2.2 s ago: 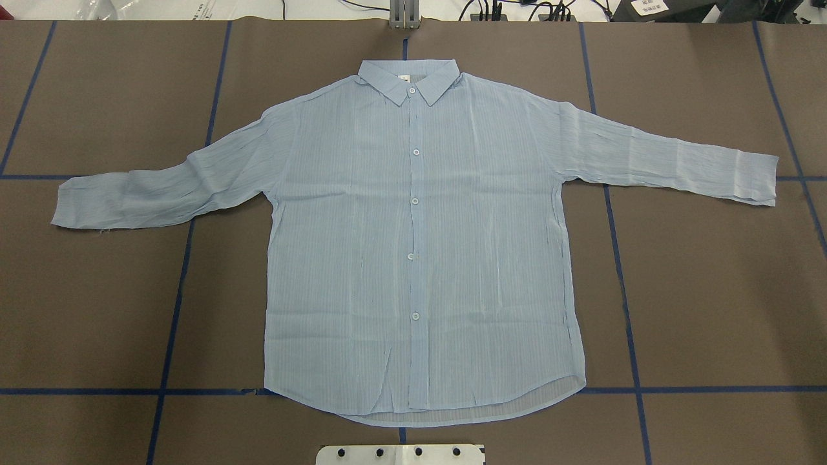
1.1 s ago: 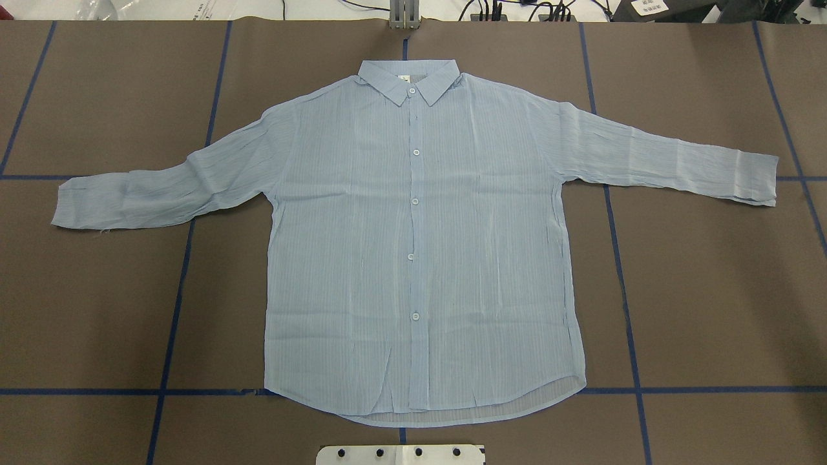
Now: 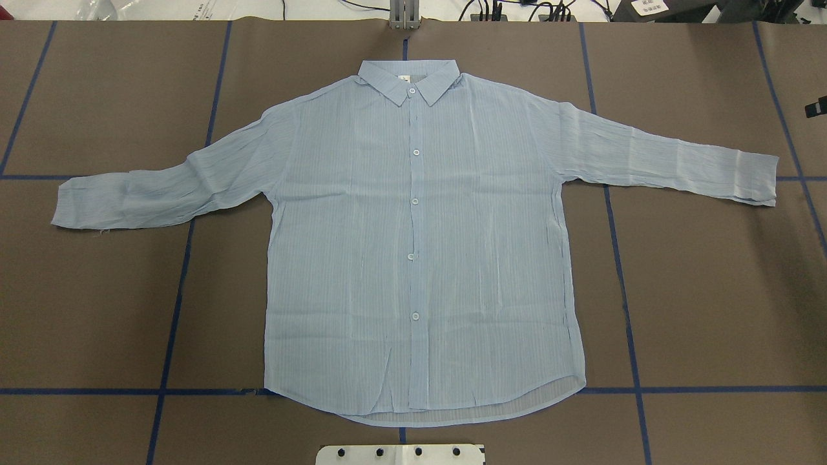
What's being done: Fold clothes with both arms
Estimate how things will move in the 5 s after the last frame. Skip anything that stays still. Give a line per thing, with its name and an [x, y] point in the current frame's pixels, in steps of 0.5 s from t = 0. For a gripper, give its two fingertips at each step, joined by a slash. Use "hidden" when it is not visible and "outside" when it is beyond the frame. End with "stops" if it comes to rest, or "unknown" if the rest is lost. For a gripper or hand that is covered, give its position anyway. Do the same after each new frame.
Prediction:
robot's right gripper: [807, 112]/outside [778, 135]/[818, 131] [764, 154]/[800, 148] [763, 163]/[793, 158] [759, 163]/[783, 158] [763, 164]/[774, 163] [761, 151]/[762, 150] [728, 107]/[729, 107] [592, 81]/[593, 82] [491, 73]/[492, 73] [422, 69]/[423, 69]

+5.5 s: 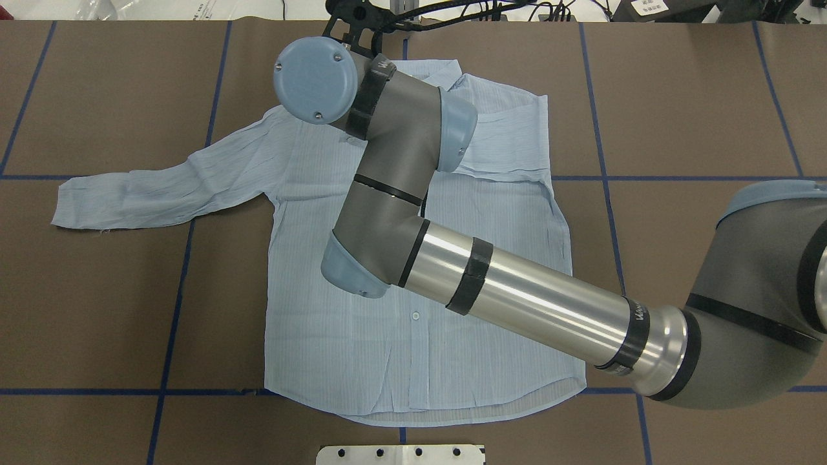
robot's left gripper: outside outside outside [8, 138]/[44, 162] [45, 180]/[81, 199] [51, 204]/[82, 218] [54, 214]/[77, 223] [51, 212]/[75, 222] [58, 216]/[76, 223] [65, 220]/[74, 224] [81, 215]/[82, 216]
robot's right gripper: [360, 87]/[364, 88] [319, 88]/[356, 99] [368, 71]/[419, 87] [519, 70]/[577, 74] [648, 77]/[702, 77] [677, 86]/[728, 86] stops

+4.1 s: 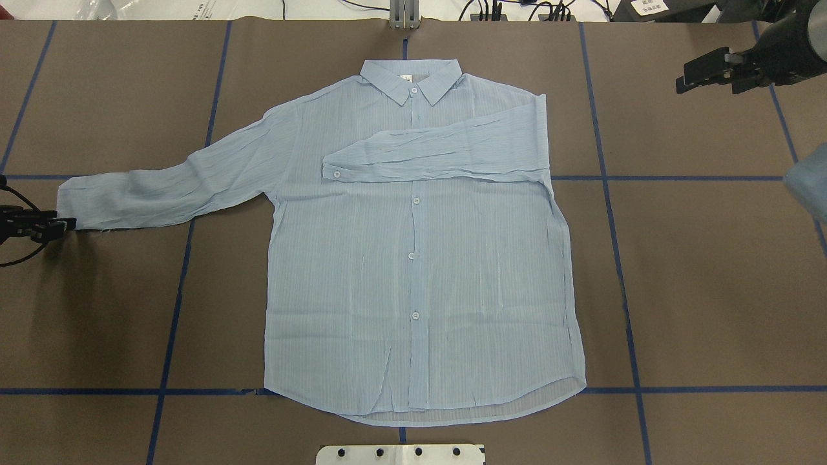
light blue button-up shirt: [398, 240] [398, 240] [401, 240] [406, 241] [414, 243] [420, 246] stops
robot's left gripper: [59, 217]/[76, 224] [70, 221]/[71, 222] [87, 209]/[88, 210] [149, 160]/[150, 160] [283, 100]/[284, 100] [397, 106]/[398, 106] [455, 144]/[460, 144] [454, 159]/[492, 156] [402, 178]/[451, 184] [329, 238]/[377, 248] [275, 312]/[323, 319]
robot's right gripper: [678, 87]/[730, 87] [678, 87]/[730, 87] [678, 87]/[730, 87] [678, 86]/[730, 87] [678, 86]/[730, 87] [678, 85]/[730, 87] [678, 85]/[729, 87] [677, 83]/[729, 87] [650, 102]/[702, 113] [603, 207]/[656, 220] [584, 291]/[639, 304]

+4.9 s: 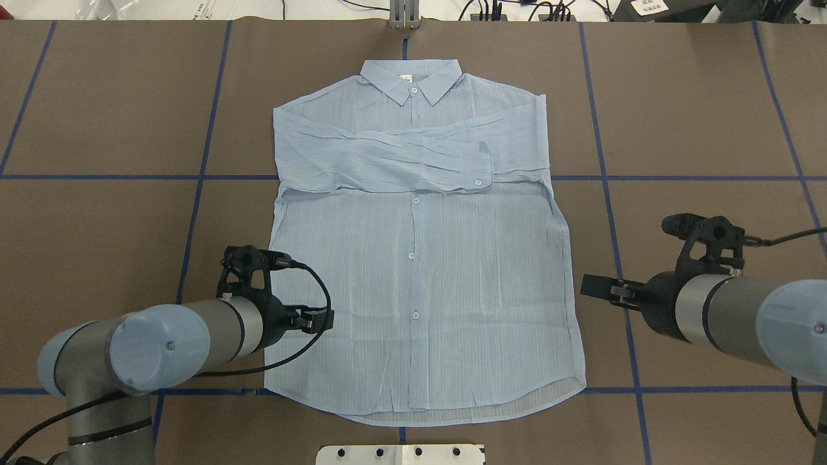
robot's left gripper: [282, 301]/[329, 309] [250, 340]/[298, 346] [247, 368]/[292, 371] [255, 377]/[288, 379] [266, 378]/[294, 379] [277, 375]/[282, 375] [283, 374]/[283, 374] [291, 376]/[291, 376] stops
robot's right gripper: [586, 283]/[640, 296] [583, 301]/[638, 313] [583, 301]/[638, 314] [583, 302]/[638, 314] [583, 302]/[638, 314] [582, 303]/[637, 315] [577, 310]/[631, 322] [579, 320]/[628, 331] [581, 340]/[614, 345] [584, 356]/[610, 360] [566, 364]/[591, 367]

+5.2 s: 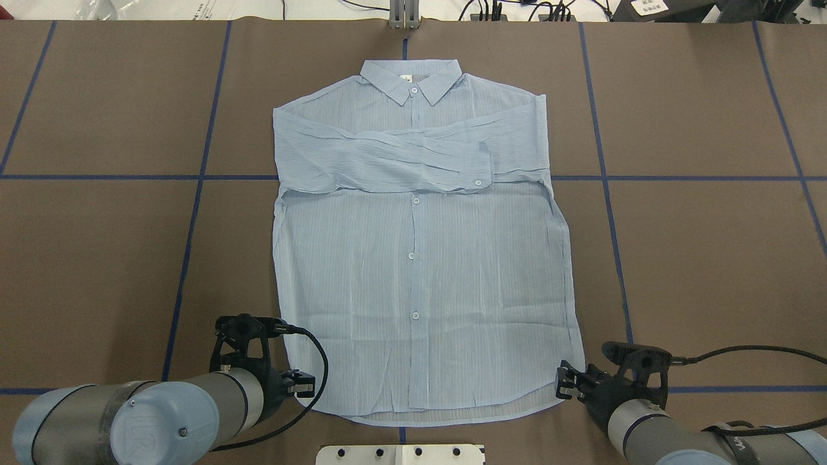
light blue button-up shirt: [423, 248] [423, 248] [423, 251] [428, 275] [432, 304] [431, 284] [428, 243] [428, 233] stops
robot's left gripper: [296, 374]/[296, 374] [295, 374]/[296, 374] [296, 375]/[297, 375] [295, 396]/[295, 396] [252, 444]/[252, 444] [287, 338]/[287, 338] [285, 217]/[285, 217] [305, 167]/[305, 167] [300, 163]/[300, 163] [295, 155]/[295, 155] [292, 153]/[294, 153]
robot's right gripper: [563, 365]/[588, 368] [567, 369]/[586, 371] [574, 376]/[574, 376] [596, 413]/[597, 413] [632, 442]/[633, 442] [628, 359]/[628, 359] [572, 238]/[572, 238] [571, 174]/[571, 174] [558, 167]/[558, 167] [563, 162]/[564, 162] [563, 159]/[568, 161]

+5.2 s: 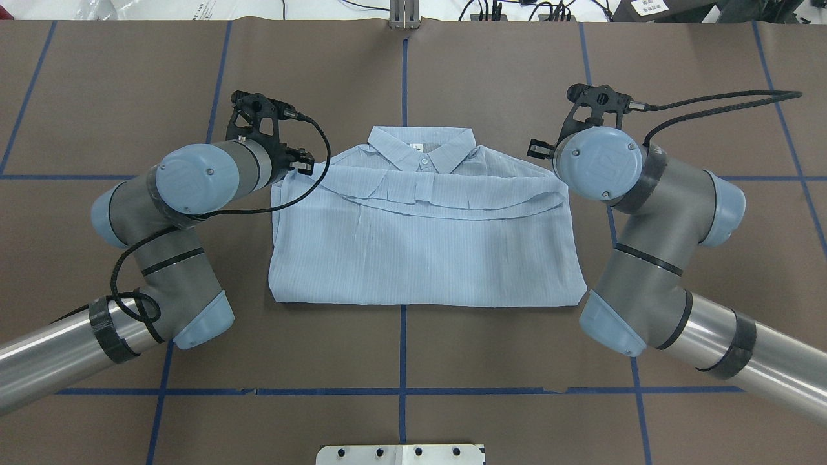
light blue button-up shirt: [426, 229] [426, 229] [426, 229] [426, 229] [426, 229] [426, 229] [426, 228] [422, 225] [396, 209] [370, 190] [358, 174]
robot's left gripper: [288, 150]/[302, 154] [269, 173]/[311, 186] [270, 236]/[313, 246] [276, 267]/[315, 275] [275, 273]/[309, 279] [275, 287]/[301, 292] [284, 301]/[284, 301] [274, 279]/[274, 279] [233, 180]/[233, 180] [248, 77]/[248, 77] [265, 36]/[267, 36]
robot's right gripper: [555, 155]/[574, 159] [539, 147]/[588, 158] [537, 146]/[587, 157] [537, 146]/[587, 158] [537, 146]/[587, 158] [537, 146]/[587, 158] [537, 146]/[587, 158] [538, 146]/[587, 158] [535, 147]/[585, 159] [526, 149]/[576, 161] [501, 158]/[550, 172]

